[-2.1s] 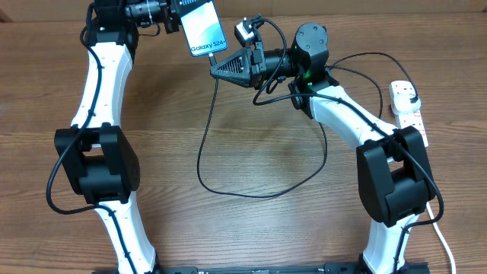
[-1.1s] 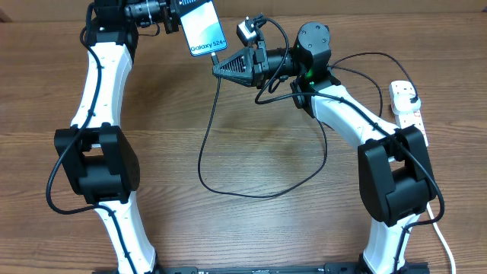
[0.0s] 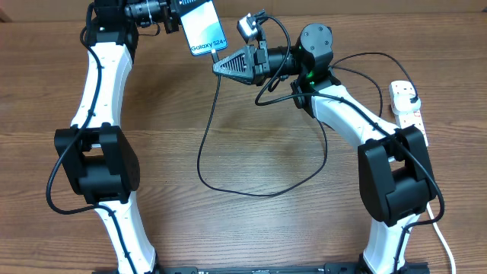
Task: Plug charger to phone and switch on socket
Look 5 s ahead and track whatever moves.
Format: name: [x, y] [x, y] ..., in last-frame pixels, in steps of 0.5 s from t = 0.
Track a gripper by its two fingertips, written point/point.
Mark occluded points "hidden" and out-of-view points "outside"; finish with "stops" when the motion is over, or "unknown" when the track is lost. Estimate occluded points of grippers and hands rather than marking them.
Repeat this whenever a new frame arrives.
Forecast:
Galaxy S24+ phone: [200, 24] [200, 24] [196, 23] [190, 22] [195, 23] stops

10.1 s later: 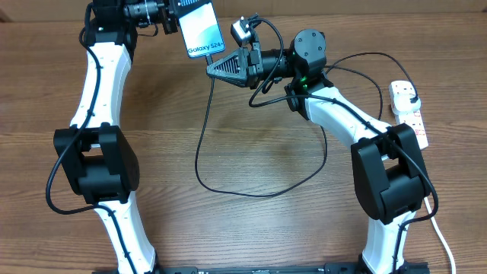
Galaxy S24+ phone: [199, 27] [199, 27] [199, 28] [199, 29] [199, 30] [200, 33] [219, 65] [231, 96] [252, 116] [255, 120] [259, 123]
black charger cable: [282, 130] [282, 130] [281, 131] [281, 131] [281, 132] [281, 132] [285, 143] [288, 153] [292, 156] stops
robot's left gripper: [208, 1]/[208, 0] [208, 1]/[208, 1] [208, 2]/[208, 1] [209, 4]/[209, 3] [209, 5]/[209, 4] [210, 8]/[210, 8] [229, 54]/[229, 54] [241, 84]/[241, 84] [261, 105]/[261, 105] [261, 109]/[261, 109] [265, 111]/[266, 111]
robot's right gripper: [211, 70]/[211, 70] [211, 70]/[211, 70] [211, 68]/[211, 70] [214, 58]/[212, 72] [246, 45]/[246, 65] [263, 95]/[278, 119] [284, 105]/[311, 122] [294, 89]/[323, 104] [296, 93]/[326, 108] stops

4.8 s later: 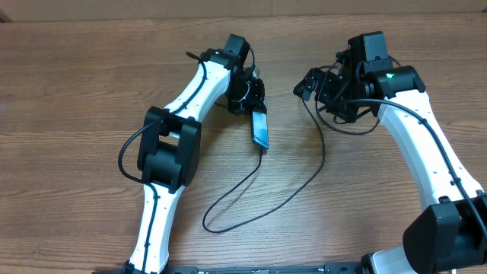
robot's left gripper: [265, 111]/[265, 111] [263, 111]/[264, 111] [261, 111]/[261, 110] [261, 112]/[262, 112] [260, 113]/[263, 113] [259, 115]/[264, 113] [259, 116]/[264, 114] stops

